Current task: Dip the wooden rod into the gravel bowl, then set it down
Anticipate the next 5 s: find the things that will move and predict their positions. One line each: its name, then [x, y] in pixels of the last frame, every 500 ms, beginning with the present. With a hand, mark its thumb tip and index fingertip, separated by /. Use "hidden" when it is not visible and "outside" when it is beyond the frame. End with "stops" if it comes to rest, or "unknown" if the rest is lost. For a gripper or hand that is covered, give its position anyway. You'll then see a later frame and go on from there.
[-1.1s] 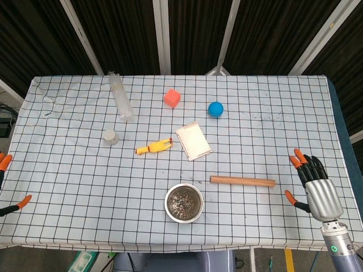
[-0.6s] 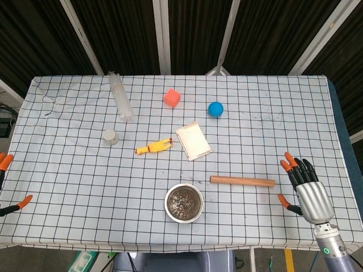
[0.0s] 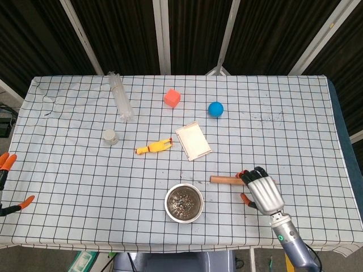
wooden rod: [243, 181] [243, 181] [243, 181] [243, 181] [243, 182] [242, 183] [240, 183] [235, 179] [226, 176] [212, 184] [193, 194]
right robot hand: [242, 194]/[237, 175] [224, 185]/[219, 167] [219, 185]/[215, 169] [219, 185]/[216, 172] [218, 186]/[216, 174] [218, 186]/[216, 175] [216, 186]/[214, 175] [214, 181]/[212, 170] [211, 177]/[212, 165] [205, 182]/[206, 168] [189, 193]/[189, 178]

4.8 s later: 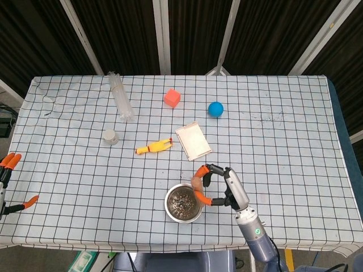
wooden rod: [199, 193] [185, 196] [183, 194] [181, 196] [182, 195] [185, 197] [185, 198] [185, 196] [215, 169] [258, 158] [256, 156]
right robot hand: [195, 192]/[195, 177] [181, 195]/[181, 181] [178, 192]/[178, 179] [176, 196]/[176, 183] [176, 194]/[177, 181] [179, 197]/[180, 184] [180, 199]/[181, 188] [180, 198]/[180, 186] [207, 171]/[209, 159] [242, 159]/[244, 149] [240, 176]/[233, 153]

